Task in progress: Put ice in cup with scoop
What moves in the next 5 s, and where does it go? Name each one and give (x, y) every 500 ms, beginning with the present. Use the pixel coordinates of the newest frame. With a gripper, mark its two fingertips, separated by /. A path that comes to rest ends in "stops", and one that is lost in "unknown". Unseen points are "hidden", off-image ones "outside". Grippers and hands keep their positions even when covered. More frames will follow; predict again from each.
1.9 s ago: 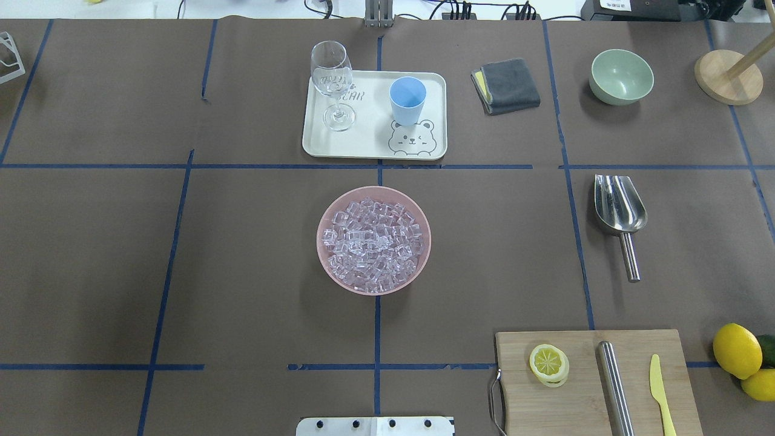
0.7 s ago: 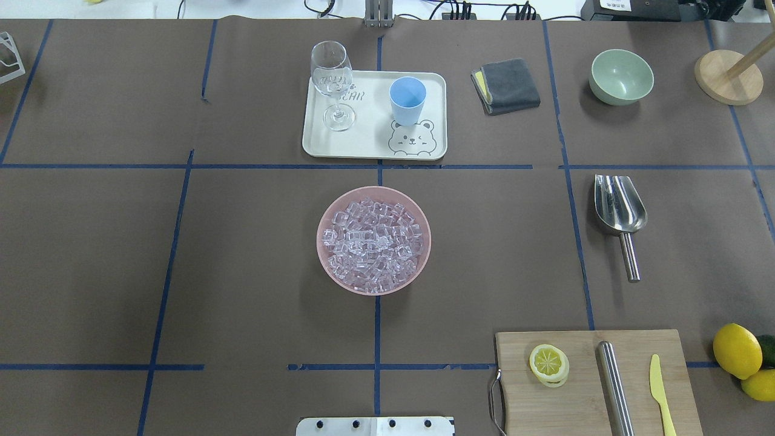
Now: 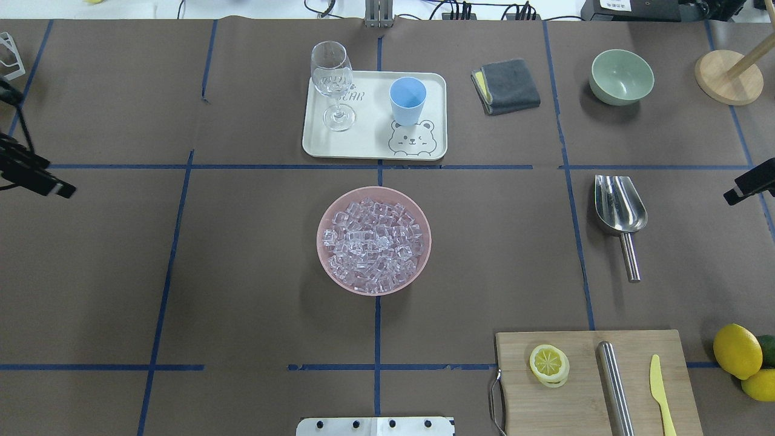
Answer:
robot's left gripper: (49, 172)/(72, 195) (183, 196)/(205, 222) (279, 221)/(301, 258) (300, 227)/(314, 268) (305, 243)/(303, 287) (302, 238)/(302, 282) (303, 228)/(305, 271) (304, 224)/(307, 266) (307, 222)/(312, 264) stops
robot's right gripper: (727, 201)/(767, 193) (718, 203)/(756, 192) (717, 202)/(755, 191) (716, 201)/(754, 190) (712, 210)/(750, 199) (701, 242)/(743, 235) (666, 258)/(712, 255) (615, 264)/(665, 266) (603, 273)/(651, 278) (615, 273)/(661, 278) (602, 269)/(642, 272)

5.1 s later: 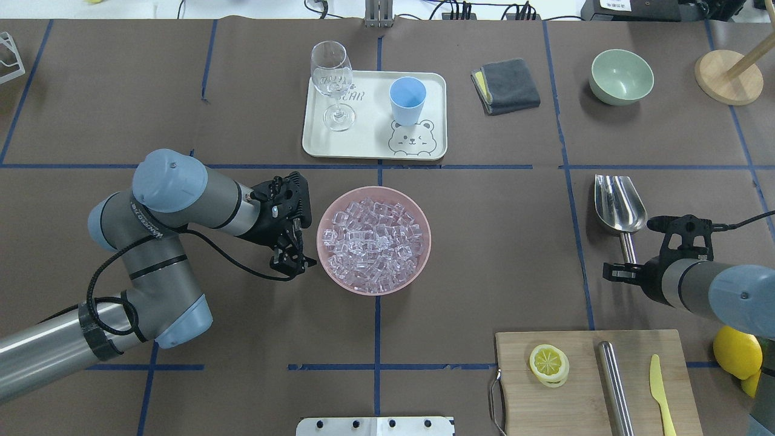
metal ice scoop: (621, 217) (627, 218) (622, 197) (567, 204) (514, 207) (461, 209) (418, 211) hidden hidden (418, 225) (417, 230)
robot's left gripper: (309, 222)/(314, 264) (310, 221)/(315, 264) (310, 221)/(315, 263) (310, 220)/(314, 263) (310, 223)/(313, 266) (310, 234)/(311, 277) (310, 243)/(307, 285) stops
robot's right gripper: (603, 269)/(640, 272) (622, 270)/(633, 271) (627, 252)/(638, 251) (592, 261)/(602, 257) (522, 259)/(532, 251) (478, 246)/(486, 235) (474, 233)/(480, 220) (480, 236)/(483, 222) (467, 232)/(469, 218) (471, 238)/(473, 224) (472, 246)/(474, 232)

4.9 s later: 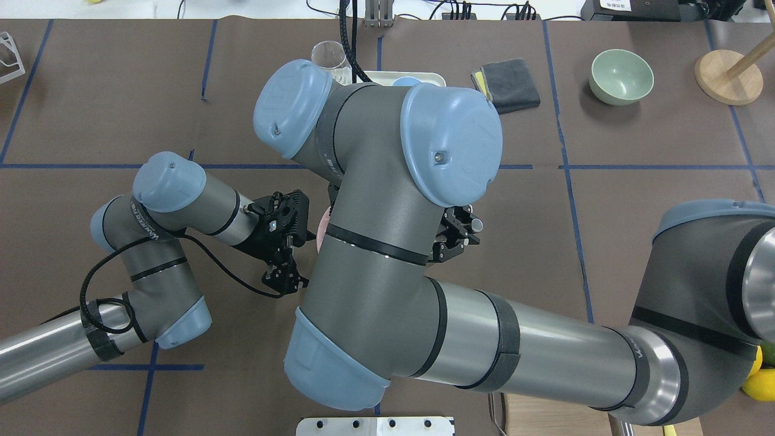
metal ice scoop: (418, 228) (416, 234) (412, 237) (408, 242) (404, 245) (400, 248) (401, 250) (404, 250) (408, 250) (413, 246) (420, 243)
robot's right gripper: (473, 242)/(475, 229) (470, 250)/(471, 237) (467, 254)/(469, 240) (463, 270)/(468, 258) (464, 278)/(470, 267) (463, 280)/(468, 270) (462, 284)/(468, 274) (463, 289)/(468, 279) (469, 293)/(475, 284) (470, 293)/(476, 284) (480, 293)/(486, 284)

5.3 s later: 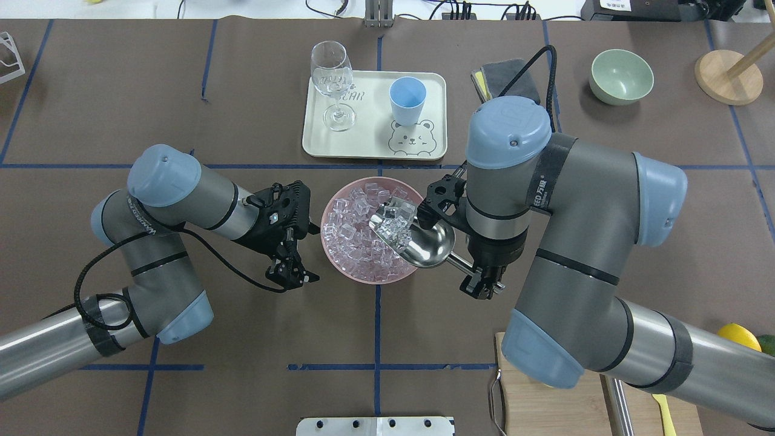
metal ice scoop: (424, 242) (434, 206) (437, 153) (428, 116) (415, 100) (410, 96) (410, 96) hidden hidden hidden hidden
robot's right gripper: (484, 296)/(491, 286) (479, 278)/(488, 270) (474, 227)/(484, 222) (449, 178)/(461, 175) (431, 159)/(442, 157) (421, 154)/(433, 153) (421, 152)/(432, 152) (422, 155)/(434, 155) (422, 162)/(435, 161) (421, 169)/(433, 168) (419, 170)/(432, 169)

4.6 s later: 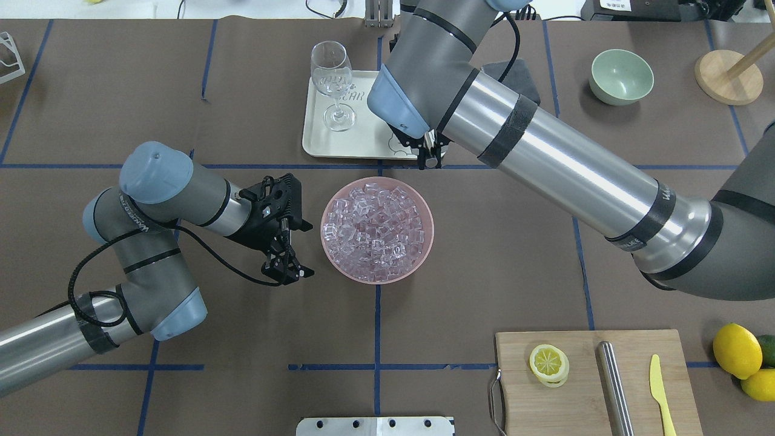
metal ice scoop: hidden hidden (415, 103) (414, 101) (413, 99) (412, 96) (413, 97) (418, 102) (480, 119) (556, 139) (632, 159)
robot's left gripper: (311, 232)/(312, 274) (312, 232)/(313, 275) (313, 232)/(314, 275) (314, 232)/(316, 274) (316, 232)/(317, 275) (316, 232)/(317, 275) (317, 231)/(318, 275) (318, 231)/(319, 275) (319, 231)/(320, 275) (315, 229)/(316, 272) (289, 211)/(293, 254)
robot's right gripper: (421, 170)/(434, 168) (419, 170)/(431, 169) (420, 165)/(434, 164) (415, 153)/(428, 152) (414, 152)/(427, 151) (411, 154)/(424, 153) (414, 153)/(427, 152) (419, 157)/(432, 156) (503, 194)/(516, 193) (593, 212)/(607, 212) (635, 231)/(648, 231)

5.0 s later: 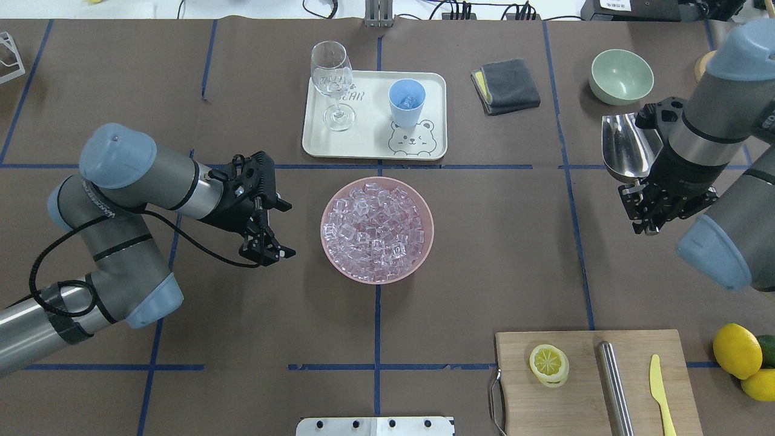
metal ice scoop: (632, 159) (623, 178) (614, 197) (605, 216) (604, 219) (605, 222) stops
robot's left gripper: (290, 212)/(293, 254) (263, 189)/(269, 229) (259, 185)/(266, 225) (258, 185)/(265, 225) (258, 185)/(265, 225) (255, 179)/(262, 219) (205, 131)/(220, 169) (74, 94)/(107, 130) outside outside outside
robot's right gripper: (635, 231)/(648, 231) (626, 253)/(637, 253) (614, 273)/(625, 273) (614, 281)/(625, 281) (614, 283)/(626, 282) (597, 279)/(643, 277) (595, 253)/(646, 254) (622, 203)/(675, 206) (664, 169)/(717, 171) (704, 158)/(758, 158) (748, 159)/outside

